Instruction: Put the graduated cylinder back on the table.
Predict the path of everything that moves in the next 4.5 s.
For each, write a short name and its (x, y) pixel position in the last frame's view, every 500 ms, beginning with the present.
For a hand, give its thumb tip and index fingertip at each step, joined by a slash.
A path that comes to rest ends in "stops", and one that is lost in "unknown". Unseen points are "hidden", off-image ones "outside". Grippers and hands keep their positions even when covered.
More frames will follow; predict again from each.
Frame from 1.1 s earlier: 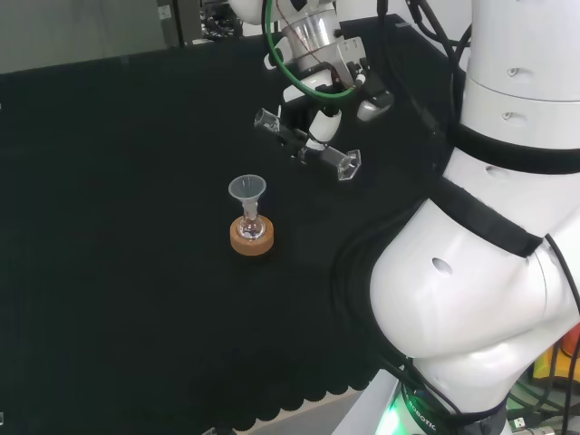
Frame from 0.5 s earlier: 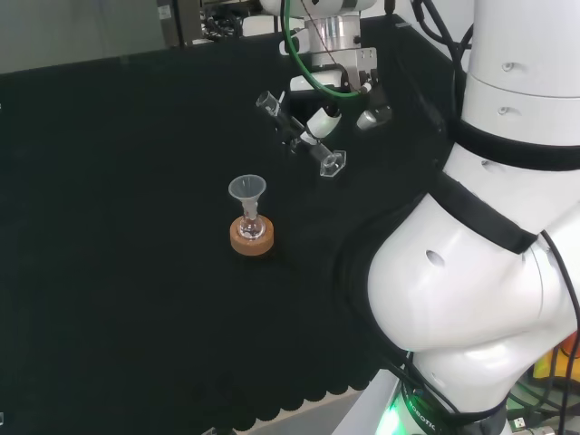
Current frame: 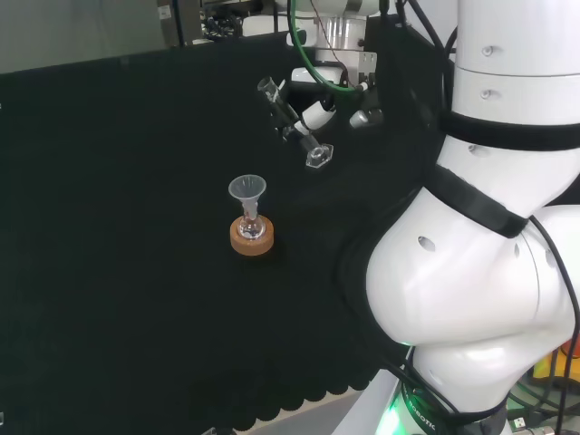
clear glass graduated cylinder: (294, 122) (287, 113) (279, 111) (273, 112) stops
white and black robot hand: (287, 134)/(275, 119) (281, 125)/(270, 110) (273, 122)/(264, 107) (266, 122)/(258, 106) (263, 124)/(256, 108) (264, 127)/(255, 110) (266, 124)/(254, 101) (269, 114)/(255, 83) (277, 95)/(264, 59) (286, 73)/(275, 35)

